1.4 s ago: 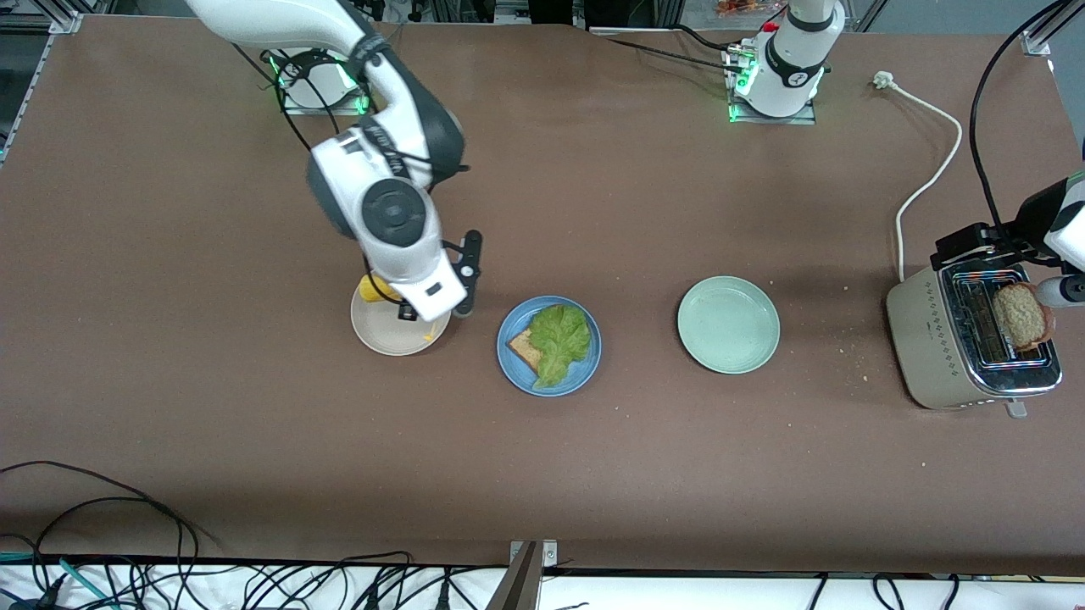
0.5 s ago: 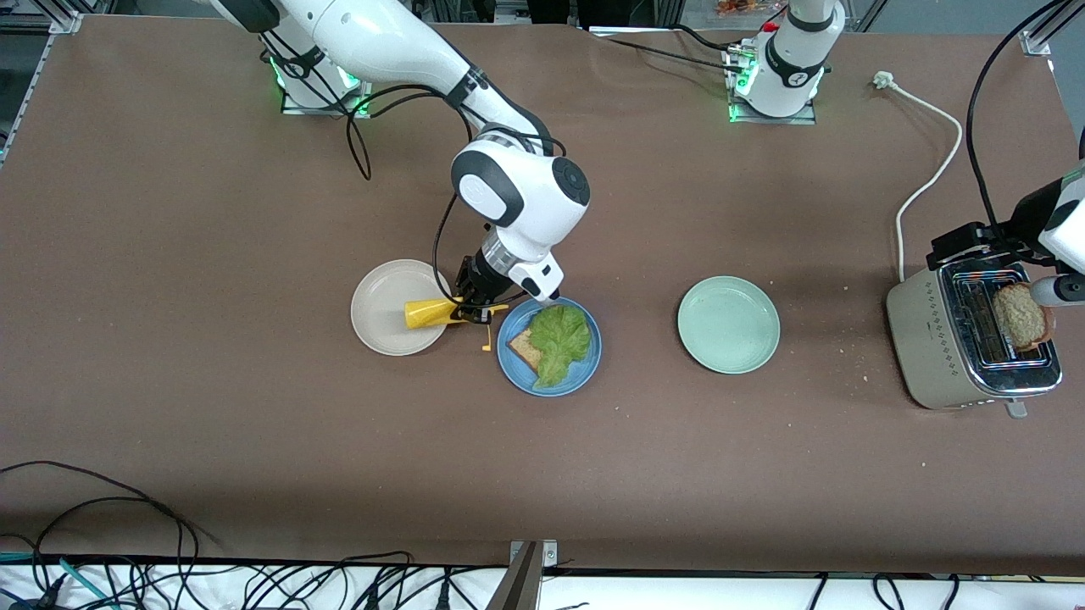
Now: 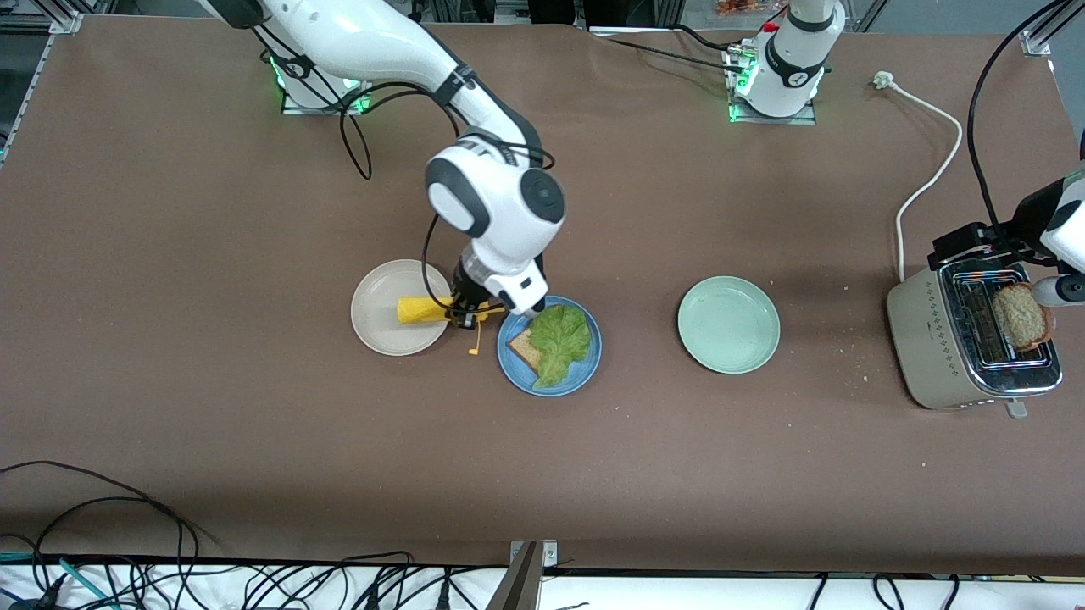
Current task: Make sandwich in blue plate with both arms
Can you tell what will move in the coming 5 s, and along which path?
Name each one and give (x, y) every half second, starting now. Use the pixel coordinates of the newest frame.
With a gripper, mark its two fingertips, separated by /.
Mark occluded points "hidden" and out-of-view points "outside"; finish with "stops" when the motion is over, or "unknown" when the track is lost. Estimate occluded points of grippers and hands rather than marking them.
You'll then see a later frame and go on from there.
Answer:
yellow mustard bottle: (432, 310) (400, 307) (367, 304) (338, 300) (323, 290) (316, 288) (308, 287) stops
robot's left gripper: (932, 262)/(998, 259) (942, 263)/(1008, 258) (998, 252)/(1062, 250) (1013, 254)/(1071, 252) (1006, 261)/(1059, 258) (1017, 267)/(1069, 264) (1001, 276)/(1044, 274) (1012, 277)/(1026, 277) (1028, 280)/(1028, 280) (1055, 283)/(1056, 283) (1068, 275)/(1069, 275)
robot's right gripper: (448, 317)/(448, 313) (424, 322)/(425, 318) (387, 318)/(387, 314) (338, 299)/(338, 295) (328, 285)/(327, 282) (325, 285)/(323, 281) (319, 300)/(313, 274) (270, 308)/(264, 263) (228, 300)/(229, 253) (203, 286)/(223, 249) (166, 260)/(210, 242)

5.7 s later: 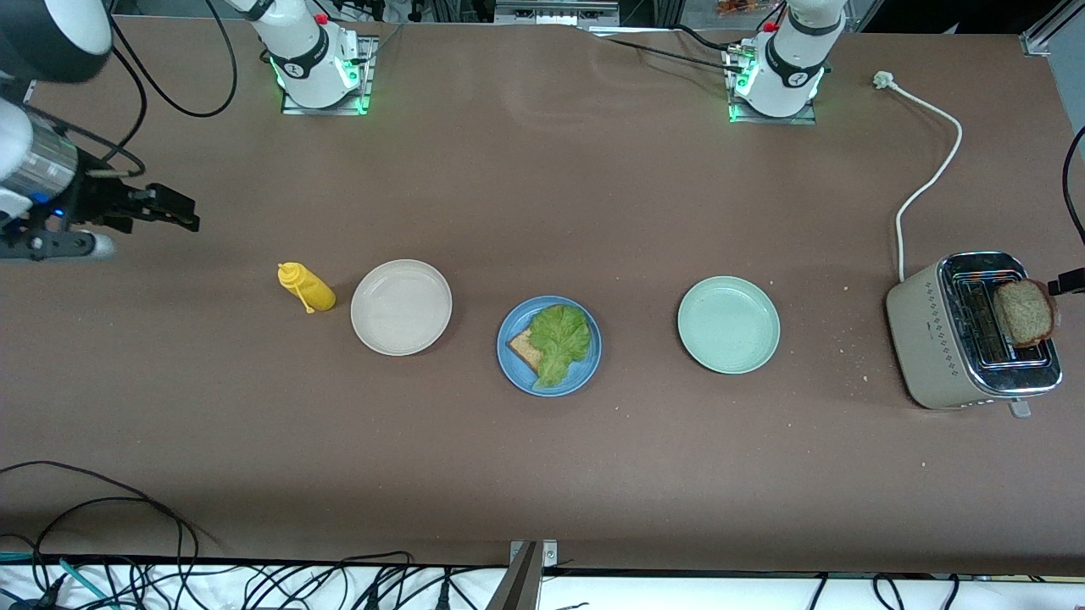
bread slice: (1024, 313) (1024, 313) (1024, 313) (1024, 313) (1024, 313) (1033, 317) (990, 312) (912, 300) (834, 289) (742, 303) (641, 334)
robot's left gripper: (1053, 289)/outside (1034, 282)/outside (1007, 285)/(1055, 283) (1005, 288)/(1041, 289) (1028, 295)/(1045, 296) (1036, 298)/(1043, 299) outside (1046, 235)/(1051, 235) (883, 246)/(887, 245) (738, 283)/(742, 281) (610, 310)/(613, 308)
robot's right gripper: (131, 227)/(193, 225) (86, 214)/(154, 213) (90, 211)/(157, 210) (64, 202)/(131, 204) (61, 201)/(128, 204) (63, 203)/(130, 206) (63, 203)/(129, 206) (63, 203)/(129, 206) (50, 210)/(117, 216) (47, 225)/(114, 231) (54, 204)/(122, 210)

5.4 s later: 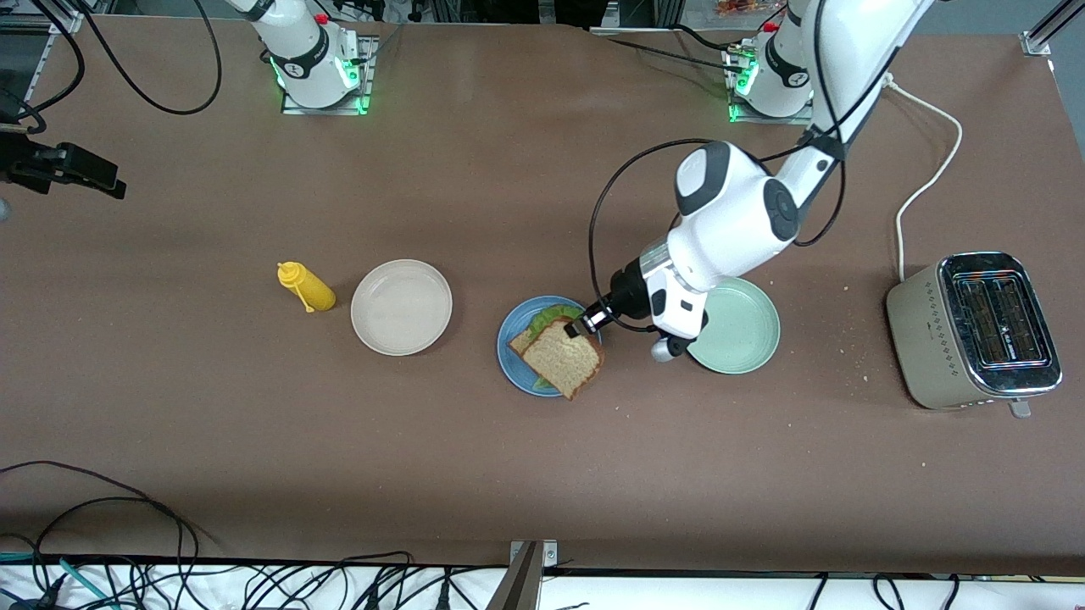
bread slice: (563, 358) (553, 355) (543, 352) (537, 351) (541, 346) stops
robot's left gripper: (566, 330)/(568, 328) (542, 327)/(545, 325) (539, 324)/(542, 322) (541, 322)/(543, 320) (550, 315)/(555, 311) (565, 322)/(582, 308) (591, 322)/(621, 295) (721, 324)/(762, 297) (817, 323)/(867, 303) (862, 301)/(922, 286) (876, 296)/(939, 281)

